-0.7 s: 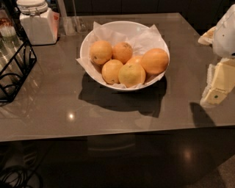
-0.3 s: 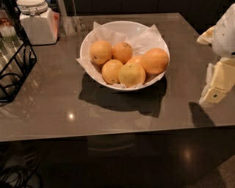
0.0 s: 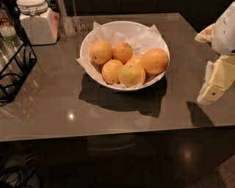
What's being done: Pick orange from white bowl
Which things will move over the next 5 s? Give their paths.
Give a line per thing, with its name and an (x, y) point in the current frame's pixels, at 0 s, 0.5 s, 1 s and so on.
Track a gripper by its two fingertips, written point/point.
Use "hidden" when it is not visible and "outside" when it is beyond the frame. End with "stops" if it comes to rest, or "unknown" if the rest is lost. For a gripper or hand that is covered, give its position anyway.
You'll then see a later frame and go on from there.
robot gripper: (201, 101)/(196, 39) (169, 82)/(162, 29) (155, 73)/(147, 26) (149, 70)/(143, 27) (146, 69)/(142, 29) (147, 71)/(143, 33) (149, 75)/(147, 40) (148, 76)/(148, 46) (147, 76)/(148, 51) (147, 74)/(149, 52) (148, 72)/(150, 52)

